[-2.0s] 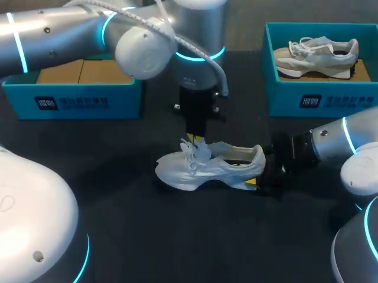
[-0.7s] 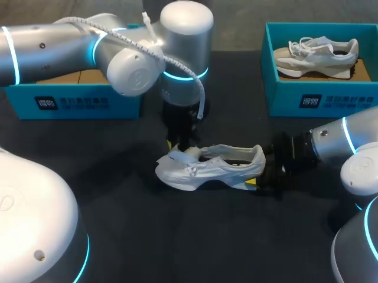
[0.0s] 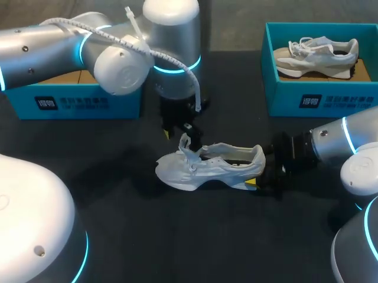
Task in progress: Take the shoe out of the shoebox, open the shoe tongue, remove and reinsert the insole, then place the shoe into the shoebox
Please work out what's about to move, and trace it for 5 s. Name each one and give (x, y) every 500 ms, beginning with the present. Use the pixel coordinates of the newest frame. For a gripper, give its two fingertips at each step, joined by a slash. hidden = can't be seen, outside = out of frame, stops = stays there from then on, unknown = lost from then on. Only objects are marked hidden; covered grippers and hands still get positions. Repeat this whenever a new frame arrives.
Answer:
robot's left gripper: (173, 139)/(191, 153) (179, 129)/(201, 145) (192, 117)/(204, 139) (195, 114)/(200, 138) (205, 123)/(207, 132) (226, 146)/(226, 146) (233, 153)/(233, 153) (234, 158)/(234, 159) (233, 159)/(233, 160) (235, 165)/(235, 165) (232, 171)/(232, 171)

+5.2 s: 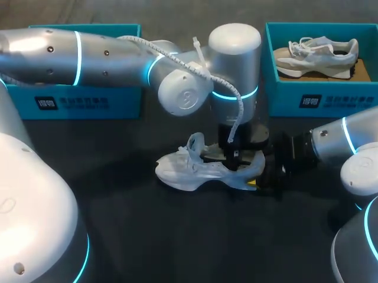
blue and black insole: (213, 166) (213, 166) (213, 166) (213, 166) (213, 165) (213, 164) (213, 162) (214, 161) (214, 161) (216, 160) (217, 159)
robot's left gripper: (231, 171)/(231, 173) (227, 167)/(227, 176) (227, 167)/(225, 176) (226, 171)/(226, 172) (224, 170)/(224, 170) (222, 166)/(222, 166) (217, 162)/(217, 162) (223, 160)/(223, 160) (223, 160)/(223, 160) (228, 159)/(228, 159) (231, 152)/(228, 163)

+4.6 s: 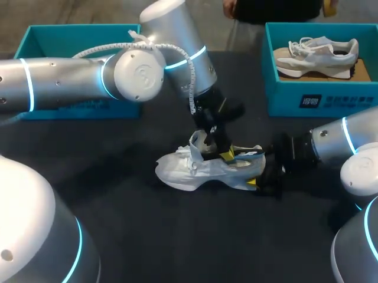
robot's left gripper: (230, 158)/(230, 159) (231, 152)/(227, 164) (230, 153)/(227, 166) (228, 159)/(228, 160) (227, 157)/(227, 157) (222, 153)/(222, 153) (216, 151)/(216, 151) (218, 147)/(211, 166) (226, 148)/(219, 170) (231, 152)/(228, 168) (234, 155)/(232, 169)

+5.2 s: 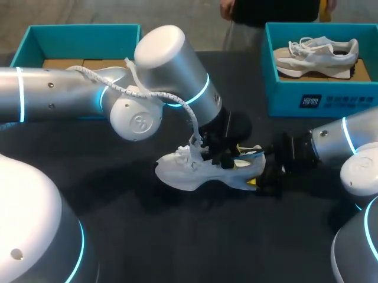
blue and black insole: (217, 159) (217, 159) (217, 158) (219, 155) (222, 151) (234, 141) (247, 125) (251, 114) (253, 111) (257, 110) (253, 105)
robot's left gripper: (236, 155)/(234, 168) (235, 154)/(234, 164) (234, 159)/(234, 160) (233, 155)/(233, 156) (238, 144)/(238, 146) (250, 131)/(250, 132) (260, 112)/(259, 114) (261, 99)/(261, 101) (260, 99)/(260, 101) (269, 96)/(268, 97) (259, 78)/(259, 78)

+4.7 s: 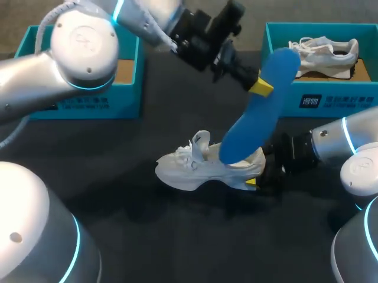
blue and black insole: (259, 110) (249, 102) (241, 101) (240, 103) (239, 104) stops
robot's left gripper: (270, 91)/(270, 92) (254, 72)/(254, 72) (246, 66)/(246, 66) (241, 67)/(241, 67) (237, 72)/(237, 72) stops
robot's right gripper: (247, 182)/(247, 162) (247, 182)/(247, 162) (247, 182)/(247, 162) (247, 182)/(247, 162) (247, 182)/(247, 162) (247, 182)/(247, 162) (247, 185)/(247, 161) (251, 182)/(253, 158) (259, 179)/(263, 153) (255, 174)/(260, 149) (255, 169)/(260, 144)

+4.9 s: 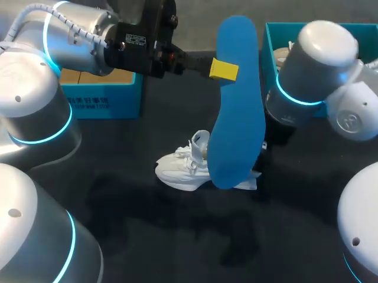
white sneaker: (210, 167) (210, 167) (210, 167) (210, 167) (210, 167) (210, 167) (210, 167) (210, 166) (211, 166) (213, 164) (217, 152)
robot's right gripper: (254, 170)/(260, 145) (254, 167)/(258, 141) (254, 167)/(259, 142) (254, 167)/(259, 142) (247, 156)/(252, 130) (231, 152)/(233, 128) (221, 155)/(222, 134) (224, 151)/(224, 147) (224, 152)/(224, 151) (229, 152)/(229, 151) (231, 143)/(232, 143)

